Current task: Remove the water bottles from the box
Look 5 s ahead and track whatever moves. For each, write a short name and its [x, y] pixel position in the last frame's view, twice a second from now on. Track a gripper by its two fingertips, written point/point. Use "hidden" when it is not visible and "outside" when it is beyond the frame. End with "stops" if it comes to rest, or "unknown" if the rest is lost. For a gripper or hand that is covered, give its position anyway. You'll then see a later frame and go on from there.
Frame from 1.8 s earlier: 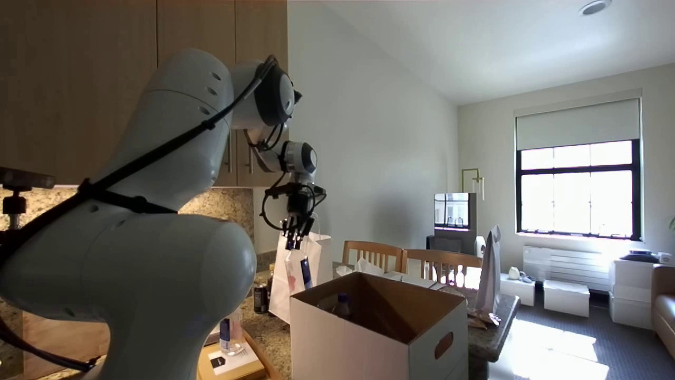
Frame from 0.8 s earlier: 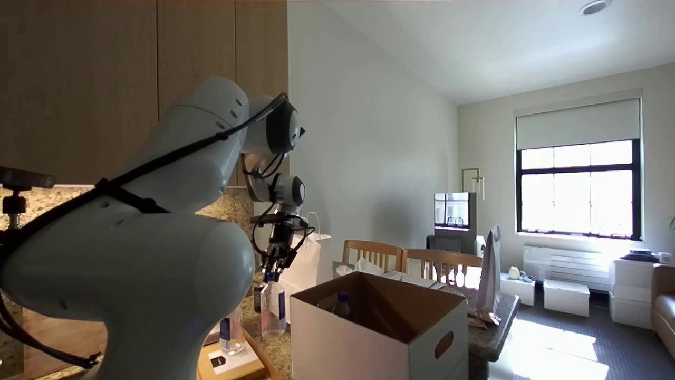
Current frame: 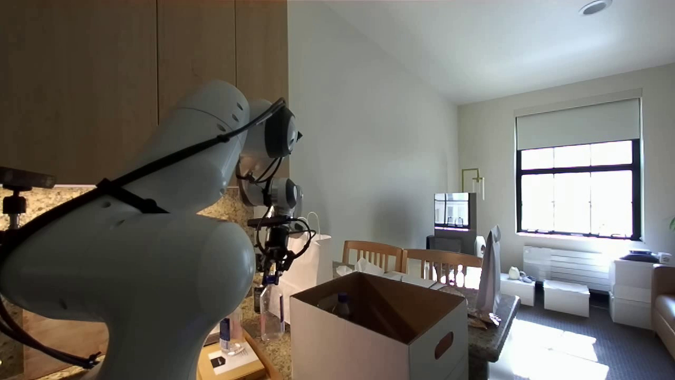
clear water bottle with blue cap: [271, 309] [261, 317] [251, 325] [241, 333] stops
gripper: [275, 284]/[266, 285] [262, 287]/[252, 287] [254, 292]/[245, 290] [253, 312]/[243, 310] [259, 306]/[240, 302] [284, 271]/[261, 267] [333, 242]/[314, 235] [364, 252]/[349, 242] [366, 252]/[354, 242] [362, 278]/[359, 264] [358, 283]/[357, 269]

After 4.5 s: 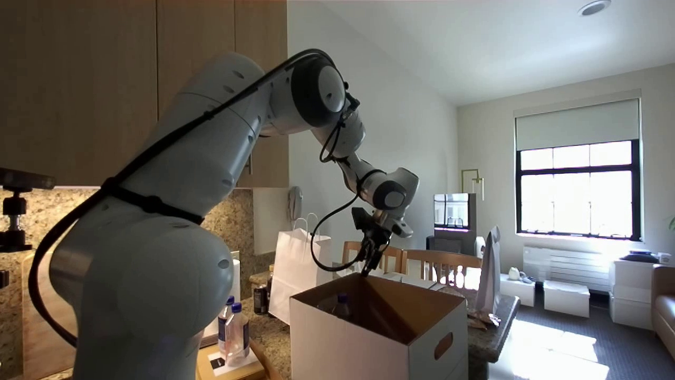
gripper: [362, 275]/[359, 262] [358, 283]/[358, 269] [343, 274]/[347, 266] [339, 274]/[350, 271] [335, 303]/[351, 299] [347, 315]/[364, 310] [350, 310]/[365, 304] [341, 298]/[356, 291] [340, 302]/[352, 296] [341, 301]/[346, 298] [341, 301]/[346, 298]

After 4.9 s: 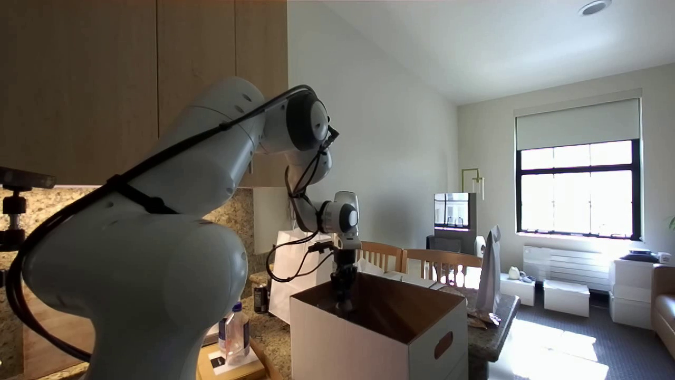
clear water bottle with blue cap: [344, 318] [342, 303] [334, 280] [326, 257] [317, 234] [280, 272] [269, 317] [274, 338] [278, 351] [283, 359] [288, 362]
gripper: [341, 301]/[346, 298] [334, 288]/[338, 284] [322, 270]/[325, 265] [329, 240]/[330, 235] [315, 217]/[312, 213] [283, 251]/[280, 248] [274, 294]/[268, 292] [286, 315]/[277, 315] [290, 323]/[281, 324] [284, 337]/[275, 337] [279, 344]/[268, 344]

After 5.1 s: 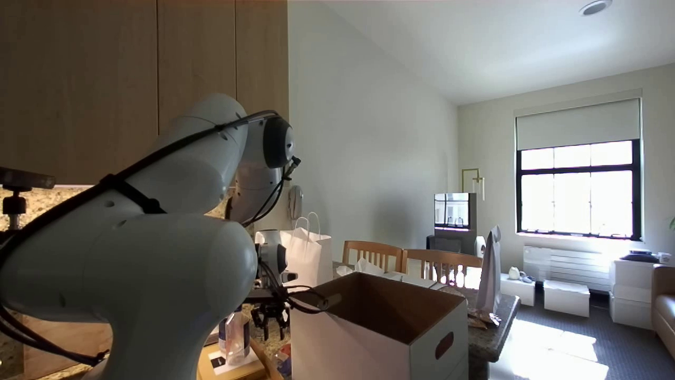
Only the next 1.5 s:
gripper: [281, 338]/[267, 339] [295, 302]/[272, 300] [312, 271]/[291, 266] [338, 264]/[316, 255]

